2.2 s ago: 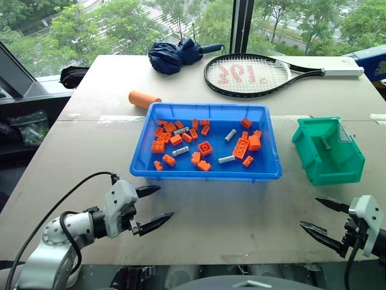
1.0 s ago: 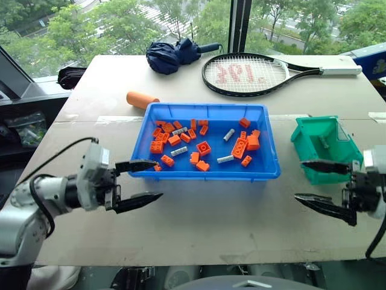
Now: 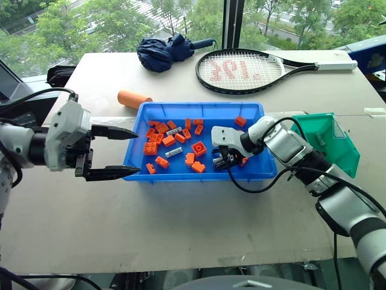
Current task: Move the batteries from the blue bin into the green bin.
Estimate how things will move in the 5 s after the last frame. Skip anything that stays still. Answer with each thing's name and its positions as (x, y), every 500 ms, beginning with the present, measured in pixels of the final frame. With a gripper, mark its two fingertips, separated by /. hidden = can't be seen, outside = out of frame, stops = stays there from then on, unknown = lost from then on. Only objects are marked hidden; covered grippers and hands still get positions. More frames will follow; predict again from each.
gray battery: (221, 159) (235, 136) (307, 128) (320, 141) (317, 149) hidden hidden hidden (320, 149) hidden (320, 148)
gray battery: hidden (227, 134) (226, 133) (224, 133) (222, 132) (222, 132) (228, 123) (267, 132) (305, 141) hidden (314, 144)
left gripper: (139, 136)/(141, 169) (159, 116)/(161, 152) (205, 102)/(209, 134) (191, 106)/(197, 136) (166, 113)/(174, 142) (152, 117)/(163, 145) (164, 109)/(174, 139) (179, 108)/(186, 138) (194, 108)/(198, 138) (142, 132)/(152, 159) (113, 137)/(127, 162)
right gripper: (212, 152)/(213, 167) (229, 134)/(227, 143) (302, 125)/(299, 130) (282, 117)/(272, 132) (244, 114)/(232, 136) (221, 123)/(215, 140) (226, 122)/(221, 129) (268, 112)/(253, 124) (309, 103)/(286, 119) (210, 119)/(200, 143) (162, 133)/(161, 160)

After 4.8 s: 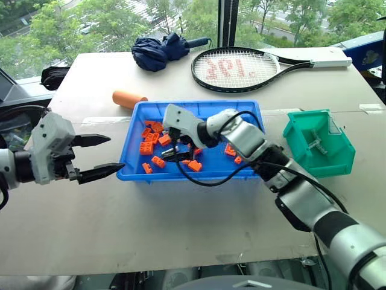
gray battery: (169, 152) (167, 153) (161, 143) (156, 130) (215, 140) (275, 150) (323, 159) hidden hidden hidden hidden
gray battery: (169, 130) (167, 131) hidden hidden hidden hidden (177, 129) (177, 129) (175, 132) (177, 137) (177, 137)
orange toy brick: (186, 158) (184, 159) (183, 155) (184, 150) (186, 149) (189, 148) stops
left gripper: (111, 139)/(125, 164) (115, 134)/(130, 159) (113, 131)/(127, 157) (112, 128)/(126, 154) (133, 123)/(146, 148) (153, 118)/(166, 141) (164, 115)/(177, 135) (169, 114)/(180, 129) (175, 123)/(179, 130) (175, 125)/(179, 132) (173, 126)/(177, 132)
right gripper: (163, 133)/(160, 158) (161, 134)/(163, 162) (160, 137)/(161, 152) (154, 126)/(152, 133) (210, 125)/(201, 138) (266, 125)/(250, 143) (299, 126)/(279, 151) (280, 128)/(261, 153) (281, 129)/(260, 152) (281, 131)/(260, 155) (279, 139)/(259, 163)

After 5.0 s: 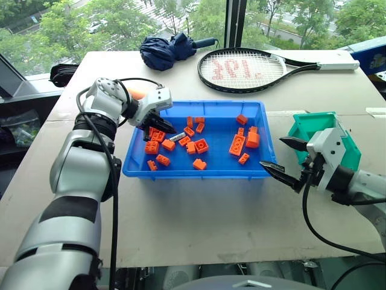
gray battery: (177, 137) (178, 137) (179, 137) (179, 137) (185, 121) (216, 136) (217, 149) (213, 153) (217, 155) (255, 147) (302, 137)
left gripper: (173, 126)/(177, 132) (175, 132)/(178, 138) (178, 135)/(180, 141) (178, 135)/(180, 140) (182, 119)/(184, 126) (215, 133)/(215, 140) (226, 113)/(223, 137) (156, 134)/(159, 163) (142, 147)/(149, 177) (164, 133)/(170, 165) (192, 118)/(196, 154)
right gripper: (279, 139)/(259, 163) (278, 142)/(259, 166) (276, 141)/(257, 166) (273, 140)/(254, 166) (277, 138)/(258, 164) (280, 135)/(260, 160) (274, 133)/(255, 158) (223, 132)/(212, 155) (212, 152)/(210, 160) (250, 144)/(248, 150) (298, 133)/(296, 138)

